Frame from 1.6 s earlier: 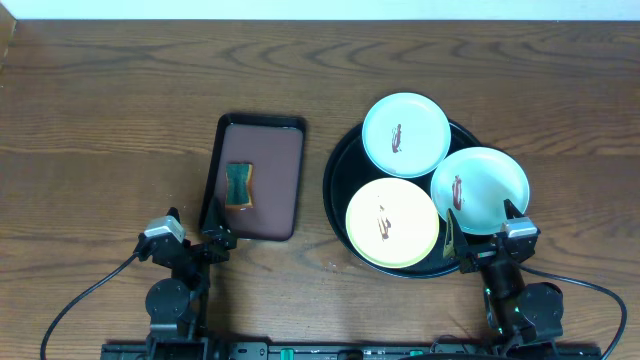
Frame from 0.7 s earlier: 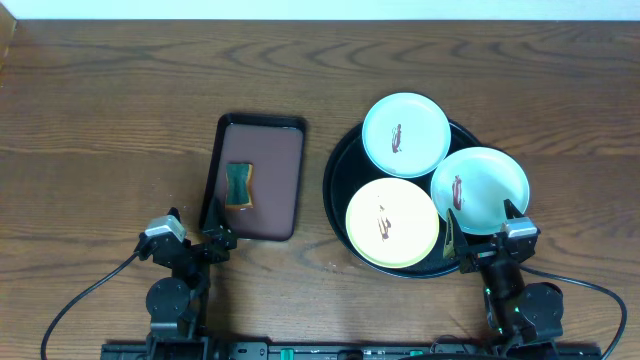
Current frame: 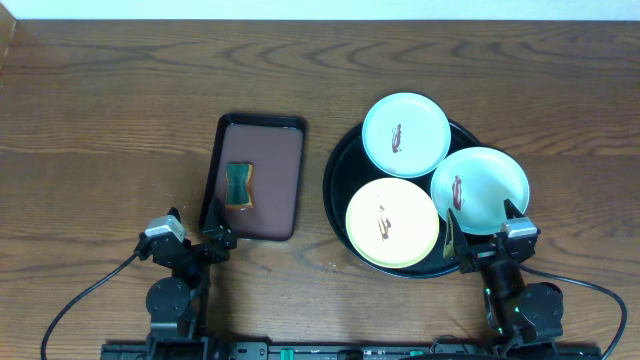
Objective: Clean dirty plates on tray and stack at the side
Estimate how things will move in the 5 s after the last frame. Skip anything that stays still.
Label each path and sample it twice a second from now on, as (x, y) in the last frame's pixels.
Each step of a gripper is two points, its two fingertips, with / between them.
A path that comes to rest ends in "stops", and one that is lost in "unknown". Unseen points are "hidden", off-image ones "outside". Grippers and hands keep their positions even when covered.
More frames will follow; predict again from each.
green and yellow sponge: (239, 186) (239, 186) (239, 186) (239, 186) (239, 186) (239, 186) (240, 187) (248, 191) (249, 191) stops
robot's left gripper: (178, 203)/(218, 199) (178, 203)/(218, 199) (178, 203)/(218, 199) (183, 194)/(225, 195) (188, 145)/(236, 145) (213, 150)/(250, 139) (236, 180)/(245, 178) (247, 180)/(268, 178) (251, 165)/(257, 165) (235, 166)/(263, 165) (250, 196)/(252, 195)
robot's right gripper: (448, 210)/(501, 202) (448, 210)/(501, 202) (448, 210)/(501, 202) (447, 207)/(499, 195) (446, 174)/(499, 167) (413, 124)/(460, 124) (412, 126)/(458, 127) (411, 126)/(458, 127) (412, 132)/(458, 133) (412, 138)/(459, 140) (412, 137)/(459, 139)

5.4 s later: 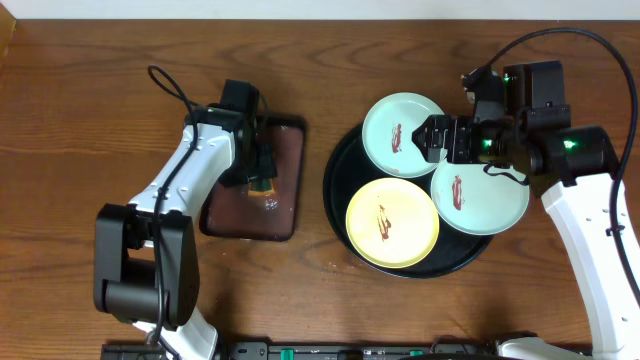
green and yellow sponge: (261, 176) (262, 177) (264, 181) (264, 186) (290, 150) (321, 137) (327, 133) (340, 127) (366, 129) (393, 136) (394, 145)
light green plate: (406, 135) (406, 135) (406, 135) (406, 135) (404, 135) (400, 136) (396, 134) (396, 135) (401, 137) (400, 149) (390, 165)
light green plate: (480, 191) (480, 191) (480, 191) (480, 191) (480, 191) (480, 191) (481, 192) (481, 192) (482, 191) (481, 186) (478, 177)
yellow plate: (392, 223) (392, 223) (392, 223) (392, 223) (392, 223) (392, 223) (392, 223) (392, 223) (394, 224) (402, 226) (411, 227)
robot's left gripper: (246, 169)/(270, 165) (266, 167)/(267, 167) (255, 159)/(277, 158) (261, 171)/(263, 171) (292, 137)/(294, 137) (329, 124)/(331, 124) (331, 122)/(332, 122) (338, 117)/(340, 117) (365, 120)/(367, 120) (399, 135)/(400, 135) (392, 142)/(393, 142)
robot's right gripper: (413, 136)/(460, 138) (421, 129)/(470, 130) (407, 135)/(452, 135) (412, 132)/(453, 129) (443, 133)/(457, 135) (437, 144)/(437, 144) (423, 149)/(439, 151) (430, 138)/(442, 140) (442, 150)/(442, 150) (433, 156)/(433, 156) (429, 157)/(429, 157)

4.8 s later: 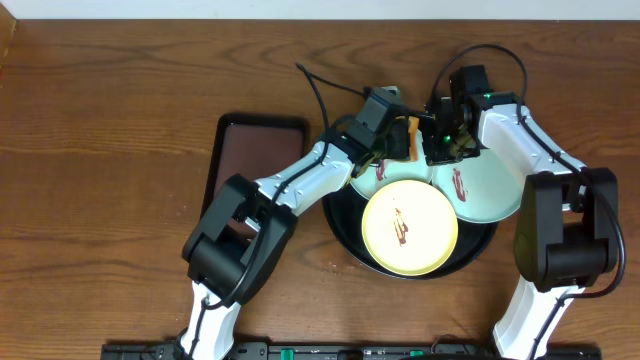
green and yellow sponge: (403, 140) (381, 152) (358, 165) (370, 167) (377, 169) (348, 160) (328, 130) (281, 135) (263, 160) (258, 162) (250, 166)
light green plate: (391, 164) (388, 166) (385, 169) (386, 168) (388, 167) (376, 162) (358, 155) (358, 155) (358, 155) (360, 151) (349, 126)
yellow plate: (410, 227) (413, 227) (416, 227) (416, 227) (414, 228) (401, 225) (388, 221) stops
round black tray: (412, 195) (412, 195) (411, 194) (411, 194) (411, 194) (407, 192) (400, 189) stops
robot's left gripper: (403, 135)/(405, 135) (389, 155)/(390, 155) (350, 157)/(352, 157) (388, 162)/(389, 162) (371, 176)/(372, 176) (341, 152)/(342, 152) (323, 115)/(325, 115) (277, 118)/(279, 118) (262, 143)/(263, 142) (257, 146)/(259, 145) (221, 153)/(246, 149)
robot's right gripper: (429, 157)/(429, 157) (430, 158)/(430, 158) (427, 158)/(427, 158) (430, 158)/(430, 158) (429, 158)/(429, 158) (426, 159)/(426, 159) (428, 160)/(428, 160) (400, 146)/(415, 145) (396, 148)/(405, 148) (397, 144)/(397, 144) (389, 118)/(389, 118)

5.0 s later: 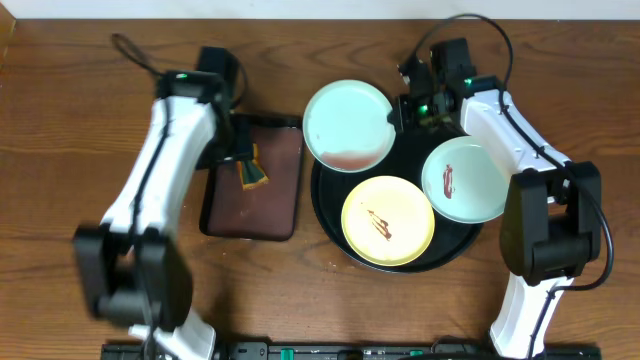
light green plate: (349, 126) (303, 135) (265, 139) (266, 130) (274, 133) (269, 130) (280, 122) (272, 109) (272, 109) (299, 104) (330, 98)
robot's left gripper: (221, 153)/(246, 149) (157, 167)/(205, 154) (127, 201)/(183, 186) (122, 203)/(179, 187) (122, 203)/(179, 187) (122, 203)/(179, 187) (123, 202)/(179, 185) (127, 197)/(181, 179) stops
robot's right gripper: (389, 118)/(389, 118) (325, 110)/(325, 110) (301, 107)/(301, 107) (278, 102)/(278, 102) (278, 103)/(278, 103) (271, 102)/(271, 102) (315, 97)/(315, 97) (308, 86)/(308, 86) (300, 88)/(300, 88) (308, 85)/(308, 85) (307, 99)/(307, 99)

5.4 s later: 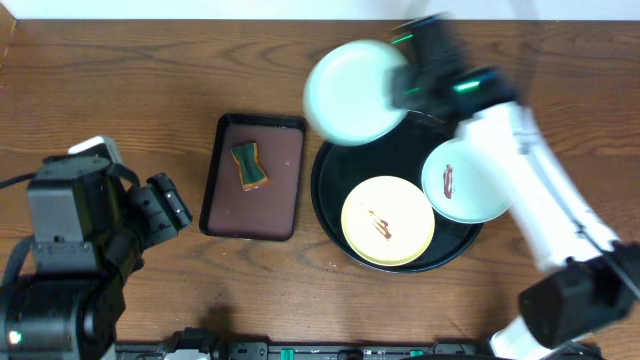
light green plate: (356, 92) (551, 103) (561, 160) (551, 176) stops
light green plate: (470, 179) (470, 179) (467, 177) (464, 175) (464, 175) (457, 163) (434, 142) (402, 135) (402, 135) (407, 136) (411, 138)
robot's left gripper: (134, 187)/(188, 170) (144, 177)/(195, 161) (145, 176)/(196, 160) (145, 176)/(196, 160) (145, 176)/(196, 160) (145, 176)/(196, 160) (146, 176)/(197, 160) (153, 172)/(202, 157) (155, 173)/(205, 158) stops
robot's right gripper: (411, 84)/(411, 84) (599, 137)/(599, 137) (580, 208)/(580, 208) (588, 182)/(601, 201) (505, 164)/(524, 172) (504, 172)/(504, 172) (460, 147)/(460, 147) (429, 149)/(447, 151) (419, 190)/(434, 190) (419, 220)/(419, 220) (418, 237)/(424, 239)

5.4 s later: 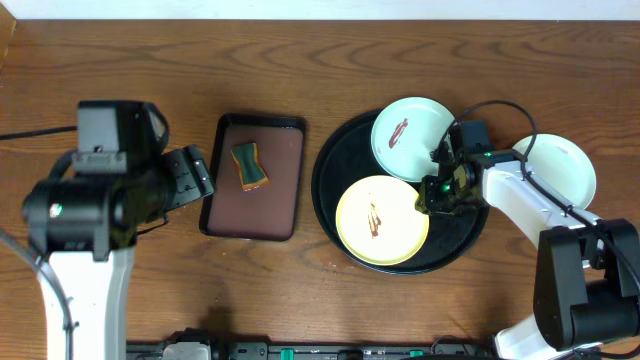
green and yellow sponge: (250, 166) (250, 166) (252, 171) (250, 184) (251, 187) (325, 187) (380, 210) (368, 209) (352, 204) stops
light green plate: (415, 139) (416, 139) (421, 141) (421, 141) (421, 141) (423, 140) (427, 139) (428, 140) (432, 142) (441, 144) (447, 145)
yellow plate: (382, 220) (382, 219) (380, 216) (380, 216) (380, 216) (378, 213) (378, 210) (377, 209) (377, 207) (380, 205) (382, 203)
robot's left gripper: (170, 172)/(217, 158) (212, 166)/(248, 156) (247, 172)/(264, 169) (239, 174)/(259, 169) (247, 173)/(249, 172) (332, 164)/(334, 164) (393, 212)/(395, 212) (360, 197)/(362, 198) (350, 191)/(352, 191) (388, 220)/(390, 220) (344, 190)/(346, 190)

